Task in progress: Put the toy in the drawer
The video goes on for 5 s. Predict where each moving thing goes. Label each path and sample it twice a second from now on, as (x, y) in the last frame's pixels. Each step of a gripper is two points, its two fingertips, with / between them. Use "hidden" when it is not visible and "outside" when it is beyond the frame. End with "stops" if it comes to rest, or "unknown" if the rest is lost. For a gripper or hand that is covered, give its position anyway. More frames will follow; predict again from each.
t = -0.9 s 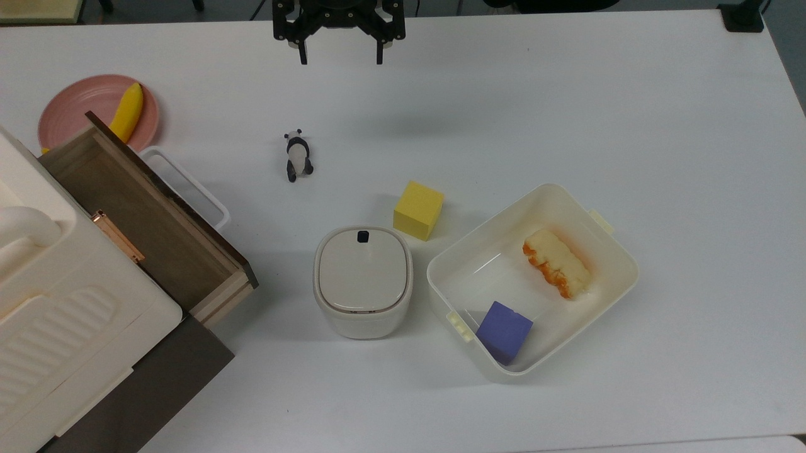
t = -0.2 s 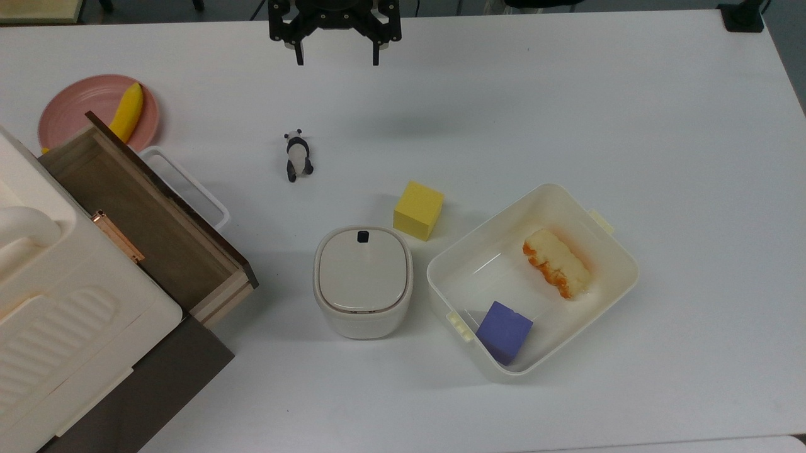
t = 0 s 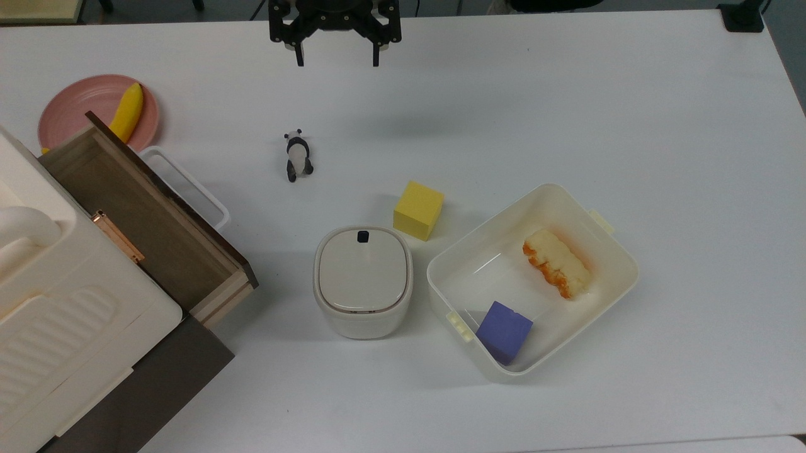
black and white panda toy: (298, 156) (298, 156) (298, 156) (298, 156) (294, 155) (268, 134) (189, 168) (146, 211) (150, 245) stops
gripper: (304, 60)/(373, 61) (281, 75)/(346, 78) (275, 120)/(330, 125) (273, 144)/(321, 148) (285, 150)/(306, 152) (258, 127)/(283, 130) (176, 166)/(205, 172) (128, 204)/(163, 210) (133, 201)/(205, 212) (257, 152)/(328, 158) (309, 91)/(379, 95)

